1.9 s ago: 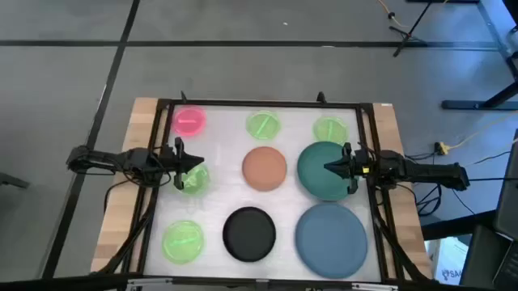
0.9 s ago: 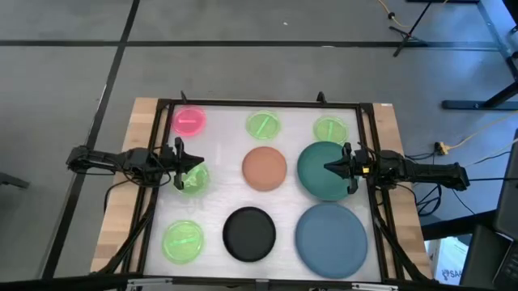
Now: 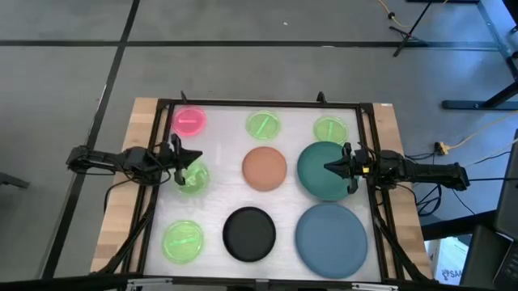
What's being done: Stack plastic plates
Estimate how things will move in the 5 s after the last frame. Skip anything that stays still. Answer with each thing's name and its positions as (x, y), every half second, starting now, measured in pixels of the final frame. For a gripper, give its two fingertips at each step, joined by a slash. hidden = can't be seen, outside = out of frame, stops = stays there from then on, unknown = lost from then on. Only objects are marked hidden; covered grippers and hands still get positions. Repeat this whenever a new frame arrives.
teal plate: (327, 171) (327, 171) (327, 171) (327, 171) (327, 170) (330, 167) (315, 159) (317, 185) (332, 222) (342, 224) (335, 226)
robot's left gripper: (202, 152)/(202, 152) (190, 138)/(190, 138) (192, 139)/(192, 139) (192, 146)/(192, 146) (186, 142)/(186, 142) (191, 142)/(191, 143) (206, 143)/(206, 143) (208, 144)/(208, 145) (208, 150)/(208, 150) (207, 154)/(207, 155) (207, 154)/(207, 155)
robot's right gripper: (325, 167)/(324, 166) (326, 161)/(326, 160) (309, 166)/(309, 166) (301, 183)/(301, 182) (302, 193)/(305, 183) (303, 185)/(305, 178) (304, 183)/(304, 183) (316, 208)/(316, 208) (342, 248)/(342, 248) (338, 255)/(338, 254) (329, 257)/(330, 248)

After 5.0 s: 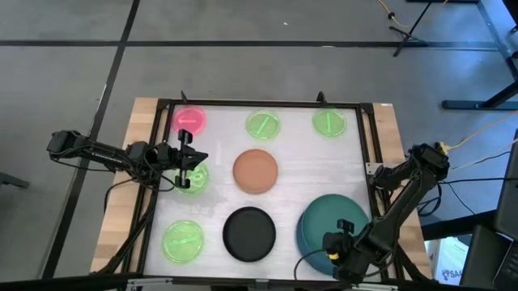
teal plate: (335, 226) (328, 216) (321, 206) (322, 203) (322, 207) stops
large blue plate: (331, 241) (326, 228) (321, 215) (320, 211) stops
black plate: (249, 234) (249, 234) (249, 234) (249, 234) (249, 234) (249, 234) (249, 234) (257, 242) (262, 234) (287, 217) (309, 210)
robot's left gripper: (207, 154)/(207, 155) (208, 155)/(208, 155) (219, 156)/(219, 156) (231, 160)/(231, 161) stops
robot's right gripper: (329, 257)/(330, 248) (325, 241)/(326, 234) (313, 214)/(314, 208) (292, 213)/(293, 206) (265, 211)/(267, 205) (264, 213)/(266, 207) (264, 220)/(265, 214) (263, 217)/(263, 217) (264, 208)/(265, 208) (292, 191)/(292, 191) (322, 182)/(322, 182)

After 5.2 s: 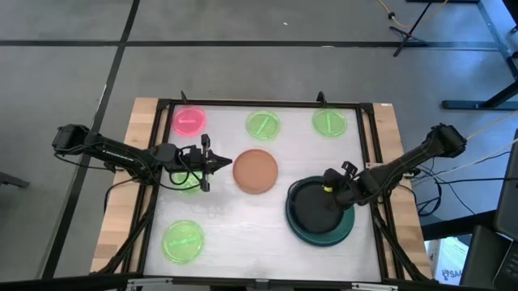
terracotta plate: (255, 171) (255, 171) (255, 171) (255, 171) (255, 171) (259, 174) (267, 180) (272, 179) (282, 182) (300, 191) (317, 200)
robot's left gripper: (232, 161)/(232, 161) (240, 160)/(240, 167) (254, 180)/(253, 188) (253, 187)/(253, 193) (252, 188)/(251, 194) (256, 196)/(256, 196) (262, 204)/(261, 204) (262, 205)/(261, 205) (257, 205)/(256, 209) (253, 202)/(252, 206) (254, 202)/(253, 206)
robot's right gripper: (326, 185)/(326, 184) (326, 188)/(329, 181) (305, 194)/(308, 183) (288, 204)/(289, 192) (285, 204)/(287, 192) (277, 208)/(277, 195) (276, 209)/(275, 198) (276, 203)/(275, 202) (284, 206)/(284, 206) (316, 222)/(316, 222) (316, 223)/(316, 222)

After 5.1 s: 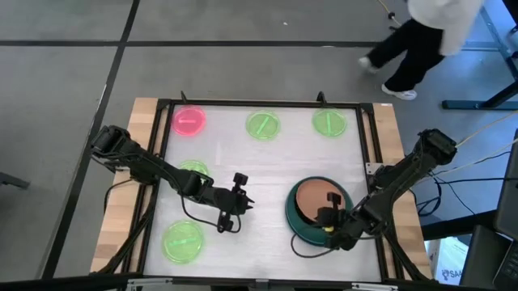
translucent green plate: (329, 122) (329, 122) (329, 122) (329, 122) (329, 122) (329, 122) (324, 129) (318, 154) (318, 187) (321, 198) (320, 201)
robot's left gripper: (254, 202)/(253, 206) (258, 188)/(257, 195) (260, 188)/(259, 196) (251, 179)/(251, 187) (252, 173)/(252, 181) (252, 172)/(252, 180) (252, 173)/(252, 181) (252, 179)/(251, 186) stops
robot's right gripper: (314, 223)/(315, 220) (310, 208)/(311, 195) (313, 152)/(319, 143) (315, 134)/(321, 127) (315, 135)/(321, 129) (316, 134)/(319, 130) (316, 135)/(316, 135) (317, 166)/(317, 166) (327, 204)/(327, 204) (326, 213)/(326, 213) (321, 213)/(322, 206)

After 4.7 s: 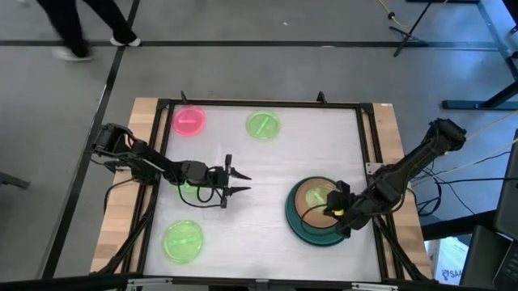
translucent green plate: (263, 124) (263, 124) (263, 124) (263, 124) (264, 124) (268, 130) (275, 144) (280, 158) (285, 173) (291, 186) (305, 194)
robot's left gripper: (251, 180)/(251, 188) (253, 176)/(253, 184) (252, 149)/(253, 156) (248, 135)/(248, 141) (256, 133)/(255, 138) (256, 137)/(256, 138) (267, 147)/(267, 147) (275, 184)/(275, 184) (276, 195)/(276, 195) (277, 198)/(277, 199) (269, 205)/(265, 211)
robot's right gripper: (324, 214)/(324, 212) (316, 206)/(317, 196) (303, 199)/(305, 189) (300, 197)/(302, 187) (299, 192)/(302, 182) (299, 189)/(302, 179) (299, 189)/(302, 177) (295, 188)/(296, 176) (296, 196)/(295, 192) (297, 199)/(297, 199) (312, 213)/(312, 213)

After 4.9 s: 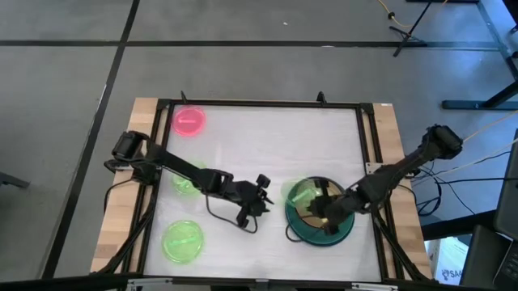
translucent green plate: (301, 193) (318, 198) stops
translucent green plate: (191, 178) (191, 178) (191, 178) (191, 178) (191, 178) (197, 175) (217, 179) (237, 187) (250, 194) (254, 197) (260, 192)
robot's left gripper: (273, 204)/(270, 210) (254, 206)/(251, 213) (244, 203)/(241, 210) (218, 187)/(219, 193) (203, 187)/(204, 193) (202, 191)/(203, 194) (214, 191)/(214, 191) (231, 199)/(231, 199) (240, 207)/(240, 207) stops
robot's right gripper: (308, 210)/(308, 210) (322, 216)/(322, 215) (318, 221)/(318, 210) (305, 213)/(306, 201) (305, 212)/(306, 200) (305, 211)/(306, 200) (305, 211)/(306, 199) (301, 205)/(303, 194) (277, 210)/(276, 199) (265, 206)/(263, 197) (264, 202)/(264, 201)

